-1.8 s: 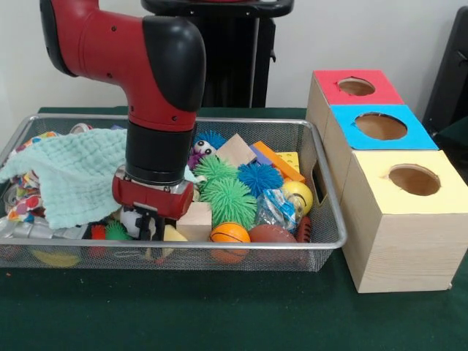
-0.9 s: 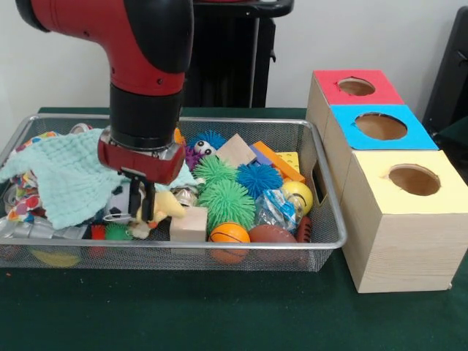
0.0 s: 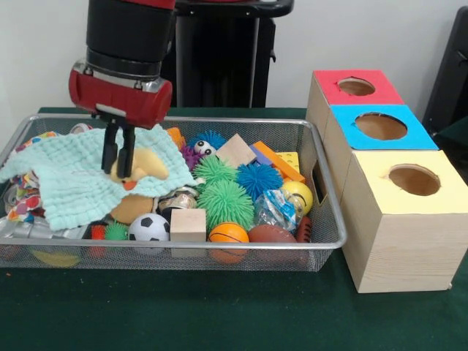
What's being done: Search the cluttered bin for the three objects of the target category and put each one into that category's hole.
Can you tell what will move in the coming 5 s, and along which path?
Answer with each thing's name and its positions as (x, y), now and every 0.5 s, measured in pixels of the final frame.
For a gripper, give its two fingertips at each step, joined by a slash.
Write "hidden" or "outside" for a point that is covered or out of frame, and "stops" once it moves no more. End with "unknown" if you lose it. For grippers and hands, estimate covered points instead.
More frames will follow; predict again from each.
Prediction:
yellow plush duck: (139, 166) (177, 138) (225, 115) (259, 94) (280, 76) (303, 66) (320, 68) (329, 75) (345, 73) (352, 73) (355, 78)
gripper: (107, 175)/(107, 175) (143, 148)/(143, 148) (190, 127)/(190, 127) (238, 103)/(238, 103) (257, 83)/(257, 83) (284, 69)/(284, 69) (299, 72)/(299, 72) (306, 80)/(306, 80) (324, 77)/(324, 77) (332, 74)/(332, 74) (335, 88)/(335, 88)

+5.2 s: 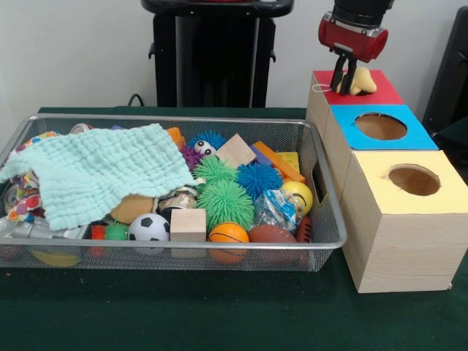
yellow plush duck: (358, 81) (359, 82) (370, 80) (367, 82) (366, 84) hidden hidden hidden hidden hidden hidden
gripper: (334, 91)/(334, 91) (336, 91)/(336, 91) (345, 87)/(345, 87) (358, 91)/(338, 82) (345, 83)/(326, 73) (327, 72)/(308, 62) (320, 70)/(301, 59) (256, 81)/(238, 69) (224, 96)/(205, 84) (219, 117)/(199, 105) (204, 132)/(184, 119)

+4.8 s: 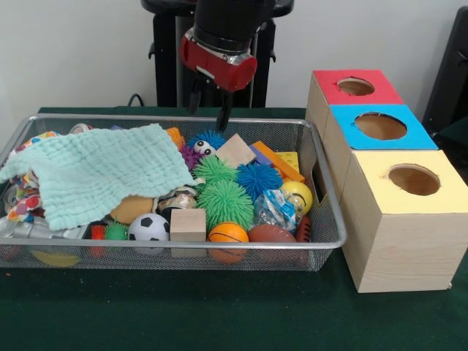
mint green cloth: (97, 170) (97, 170) (97, 170) (97, 170) (97, 172) (101, 173) (100, 173) (102, 174) (102, 171) (118, 167) (147, 175)
gripper: (211, 126)/(190, 113) (189, 140)/(168, 127) (156, 149)/(134, 135) (119, 170)/(96, 156) (103, 190)/(81, 176) (110, 199)/(88, 186) (102, 208)/(84, 197) (91, 210)/(91, 210) (103, 187)/(103, 187) (128, 153)/(128, 153) (168, 155)/(168, 155)

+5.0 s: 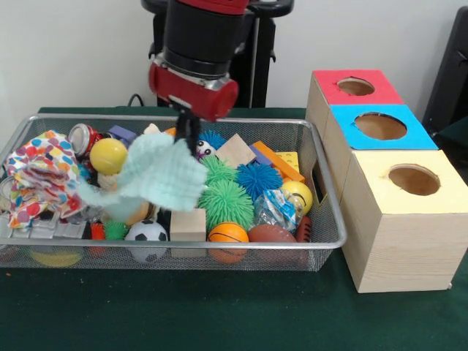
mint green cloth: (150, 175) (227, 180) (249, 180) (230, 183) (221, 189) (221, 194) stops
gripper: (180, 157)/(180, 157) (261, 153)/(261, 153) (287, 145)/(287, 145) (234, 146)/(234, 146) (212, 161)/(192, 149) (212, 160)/(188, 146) (190, 145)/(168, 130) (127, 135)/(106, 118) (80, 159)/(60, 142) (80, 192)/(60, 176) (77, 187)/(57, 171)

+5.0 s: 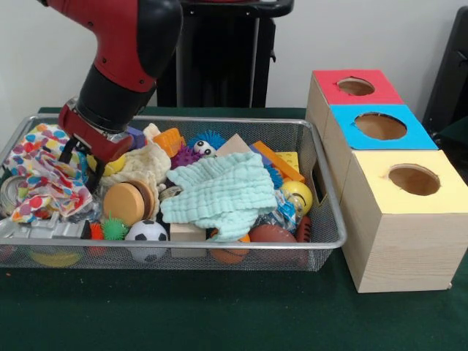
gripper: (78, 188)/(58, 173) (69, 179)/(49, 162) (43, 165)/(43, 165) (34, 173)/(34, 173) (57, 170)/(57, 170) (107, 157)/(107, 157) (125, 157)/(125, 157) (79, 139)/(79, 139) (61, 135)/(42, 117) (43, 130)/(25, 111) (42, 149)/(25, 132)

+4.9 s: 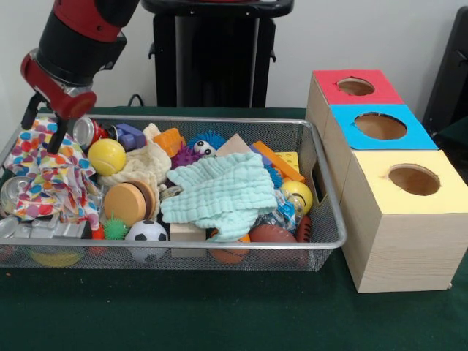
polka dot cloth: (46, 150) (46, 150) (46, 150) (45, 154) (46, 161) (51, 163) (58, 159) (68, 159) (88, 160) (125, 165) (159, 176)
crumpled polka dot cloth: (58, 195) (58, 195) (58, 195) (58, 196) (59, 196) (59, 197) (59, 197) (61, 197) (67, 198) (74, 195) (75, 194)
yellow tennis ball: (107, 157) (107, 157) (107, 157) (107, 157) (108, 157) (109, 156) (112, 156) (125, 159) (136, 160) (140, 160) (124, 158)
gripper: (41, 148)/(23, 130) (60, 144)/(44, 128) (67, 139)/(52, 123) (68, 156)/(53, 140) (64, 156)/(56, 148) (65, 152)/(65, 152) (70, 147)/(70, 147) (82, 145)/(82, 145) (102, 152)/(102, 152) (140, 152)/(140, 152) (178, 163)/(178, 163)

